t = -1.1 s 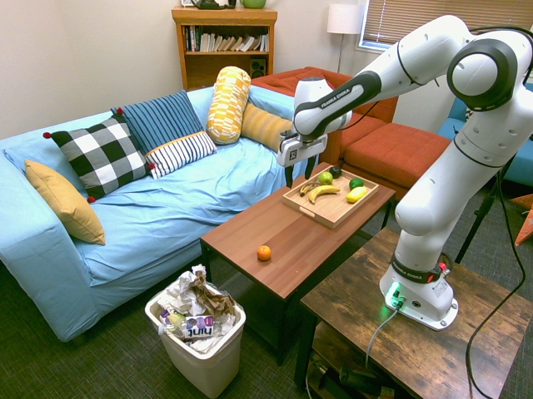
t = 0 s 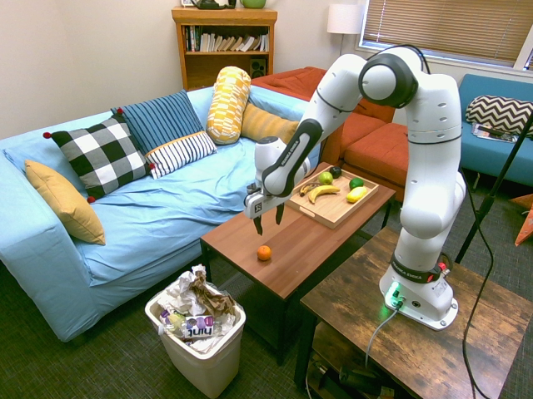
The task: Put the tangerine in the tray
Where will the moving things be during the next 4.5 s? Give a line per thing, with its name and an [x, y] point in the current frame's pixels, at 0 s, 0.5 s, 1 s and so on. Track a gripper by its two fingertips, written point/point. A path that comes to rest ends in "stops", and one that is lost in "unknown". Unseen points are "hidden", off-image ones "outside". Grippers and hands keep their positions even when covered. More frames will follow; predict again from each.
orange tangerine: [264, 253] [264, 253] [264, 253] [264, 250] [269, 223] [284, 198] [303, 200] [323, 201] stops
robot gripper: [261, 234]/[278, 224] [259, 253]/[276, 242] [258, 261]/[276, 250] [260, 259]/[271, 251] [266, 230]/[276, 226] [280, 204]/[290, 202] [299, 204]/[309, 203] [318, 204]/[328, 203] stops

